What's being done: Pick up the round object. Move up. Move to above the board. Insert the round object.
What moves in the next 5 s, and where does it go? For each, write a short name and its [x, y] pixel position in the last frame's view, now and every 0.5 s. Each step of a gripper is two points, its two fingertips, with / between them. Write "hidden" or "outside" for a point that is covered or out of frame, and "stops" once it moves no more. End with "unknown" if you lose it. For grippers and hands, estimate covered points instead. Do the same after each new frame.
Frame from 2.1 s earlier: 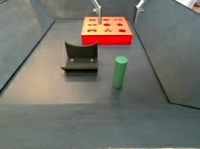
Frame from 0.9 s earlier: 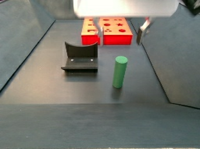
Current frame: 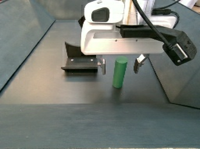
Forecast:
green cylinder: [120, 72] [120, 72] [120, 72] [127, 71] [127, 70] [128, 67] [131, 52] [137, 35] [142, 15] [146, 4] hidden
gripper: [105, 72]/[133, 71] [110, 72]/[138, 70] [113, 72]/[141, 71] [122, 71]/[134, 70] [123, 70]/[135, 69] [123, 69]/[135, 68] [124, 54]/[137, 53] [129, 35]/[144, 35] [136, 8]/[153, 7] outside outside

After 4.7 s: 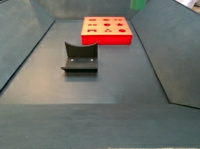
green cylinder: [138, 2] hidden hidden hidden hidden hidden hidden [110, 4] [109, 9] [109, 13] [109, 14]
gripper: outside outside outside outside outside outside outside outside [105, 5]/[113, 6] [105, 12]/[113, 12] [106, 12]/[113, 12]

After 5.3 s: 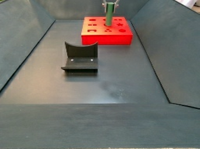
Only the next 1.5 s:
green cylinder: [109, 14] [109, 15] [108, 18] [109, 21]
gripper: [106, 12]/[113, 12] [105, 11]/[112, 12] [105, 16]/[112, 17] [106, 21]/[113, 21]

